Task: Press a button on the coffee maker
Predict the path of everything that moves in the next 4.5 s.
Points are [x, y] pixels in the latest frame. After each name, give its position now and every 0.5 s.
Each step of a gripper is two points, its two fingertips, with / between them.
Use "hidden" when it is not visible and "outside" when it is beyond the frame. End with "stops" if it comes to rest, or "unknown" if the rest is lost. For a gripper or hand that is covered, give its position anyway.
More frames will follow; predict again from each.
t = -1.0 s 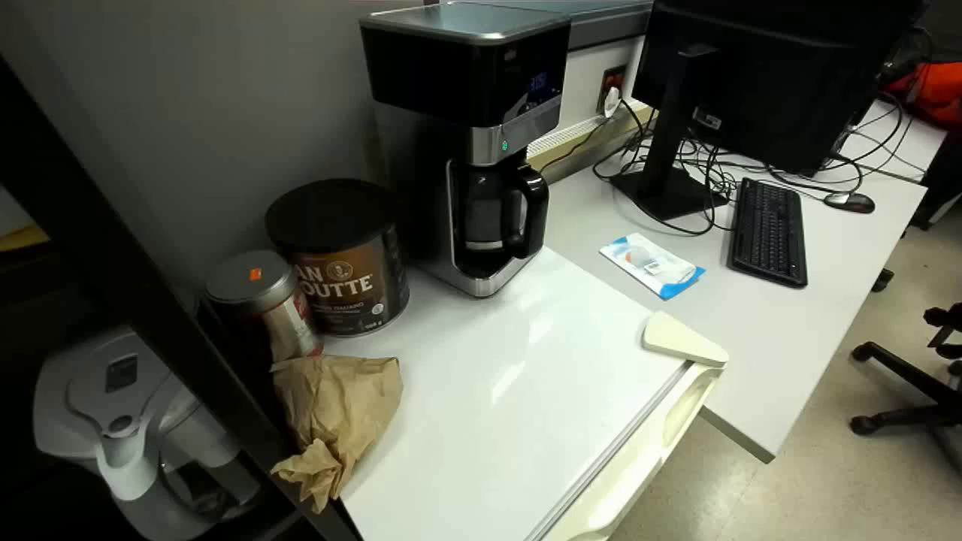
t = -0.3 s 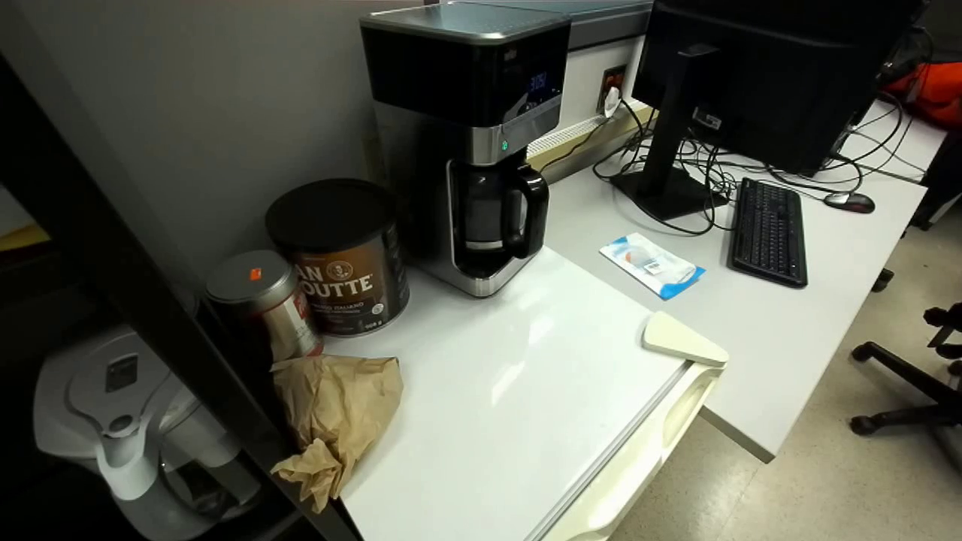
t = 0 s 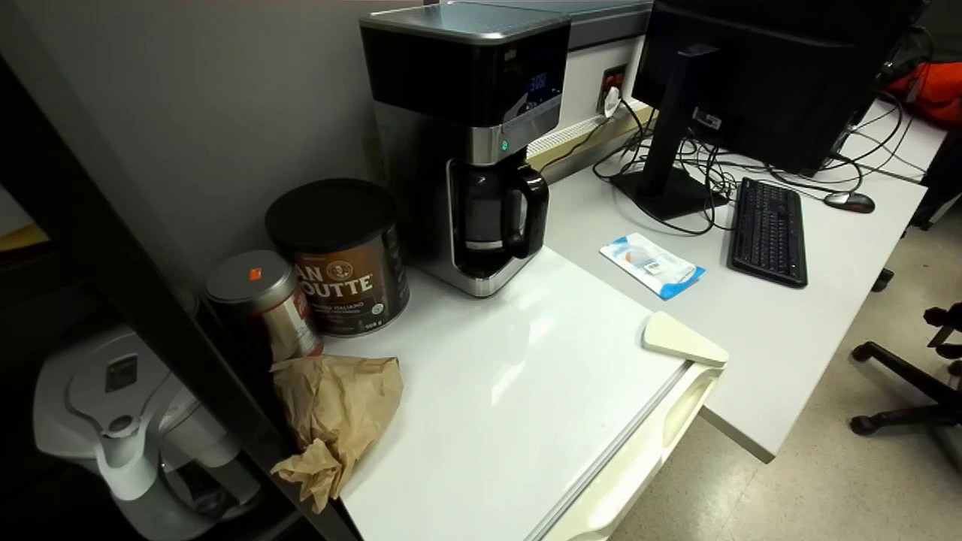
gripper: outside outside [827, 73]/[821, 83] [698, 64]/[698, 64] [631, 83]/[630, 83] [590, 96]/[590, 96] [564, 106]/[564, 106] [559, 114]/[559, 115] [559, 128]/[558, 128] [596, 155]/[596, 156]

